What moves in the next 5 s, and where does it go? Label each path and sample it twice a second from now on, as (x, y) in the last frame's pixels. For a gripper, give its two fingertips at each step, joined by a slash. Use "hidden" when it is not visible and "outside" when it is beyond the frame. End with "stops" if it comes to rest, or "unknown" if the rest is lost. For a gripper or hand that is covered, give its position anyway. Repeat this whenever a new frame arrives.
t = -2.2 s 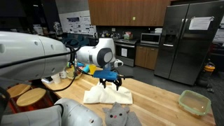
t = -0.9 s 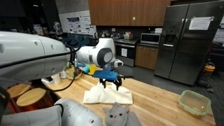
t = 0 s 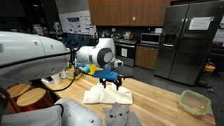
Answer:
gripper: (117, 90)/(106, 88) (117, 90)/(106, 88) (117, 90)/(106, 88) (117, 90)/(106, 88) (117, 90)/(106, 88) (116, 90)/(105, 89) (116, 98)/(105, 94) (117, 113)/(107, 107) (117, 116)/(108, 109) (117, 113)/(112, 110) (119, 106)/(119, 106)

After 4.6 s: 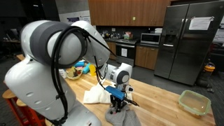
gray cat-faced towel: (122, 117) (125, 114) (128, 112) (129, 112) (140, 114) (144, 112) (145, 109) (143, 106) (142, 104) (140, 101) (140, 100)
gripper: (117, 112)/(113, 110) (120, 105)/(120, 105) (123, 99)/(123, 99) (126, 99)/(125, 99) (140, 103)/(139, 102) (146, 102)/(146, 102) (140, 96)/(140, 96) (137, 94)/(137, 93) (136, 91)/(136, 91) (134, 87)/(134, 87) (135, 86)/(134, 86)

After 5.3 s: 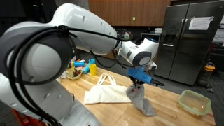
gray cat-faced towel: (140, 100) (138, 99) (134, 95) (133, 95) (131, 95) (126, 92) (122, 91) (122, 93) (123, 96) (125, 99) (126, 100)
gripper: (134, 86)/(134, 86) (132, 85)/(131, 85) (127, 81)/(127, 81) (127, 81)/(126, 81) (124, 80)/(124, 80) (118, 78)/(118, 78) (112, 76)/(112, 76) (114, 79)/(114, 78) (121, 84)/(121, 84) (126, 89)/(126, 89) (130, 94)/(130, 93)

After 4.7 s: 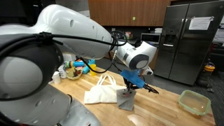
gripper: (128, 91)/(127, 90) (130, 94)/(130, 94) (128, 92)/(128, 92) (123, 89)/(123, 88) (119, 86)/(119, 86) (117, 86)/(116, 86) stops

